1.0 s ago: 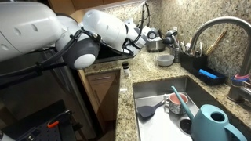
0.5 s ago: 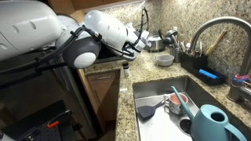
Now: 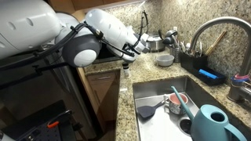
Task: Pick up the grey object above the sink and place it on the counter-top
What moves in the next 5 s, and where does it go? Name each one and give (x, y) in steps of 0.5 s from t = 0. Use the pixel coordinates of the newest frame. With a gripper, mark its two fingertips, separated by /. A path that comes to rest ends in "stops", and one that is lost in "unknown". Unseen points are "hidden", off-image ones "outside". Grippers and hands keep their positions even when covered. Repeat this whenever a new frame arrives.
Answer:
grey measuring cup set: (141, 47) (143, 49) (144, 50) (146, 51) (146, 52) (145, 54) (144, 57) (144, 58) (146, 58) (149, 58) (151, 58)
gripper: (138, 41)/(137, 43) (140, 42)/(139, 44) (142, 43)/(141, 44) (144, 42)/(143, 44) (144, 42)/(143, 44) (143, 46)/(142, 47) (142, 49)/(141, 51) (143, 50)/(142, 52) (145, 49)/(144, 51) (146, 50)/(145, 52) (149, 51)/(148, 52)

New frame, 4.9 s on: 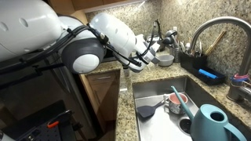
grey measuring cup set: (150, 58) (151, 58) (153, 58) (153, 59) (153, 60) stops
gripper: (149, 51)/(148, 52) (150, 51)/(149, 52) (152, 51)/(151, 53) (154, 52)/(152, 55) (155, 50)/(150, 58) (152, 48)/(147, 57) (147, 46)/(143, 56) (138, 44)/(136, 54) (136, 39)/(135, 49) (134, 33)/(135, 43) (134, 32)/(135, 42)

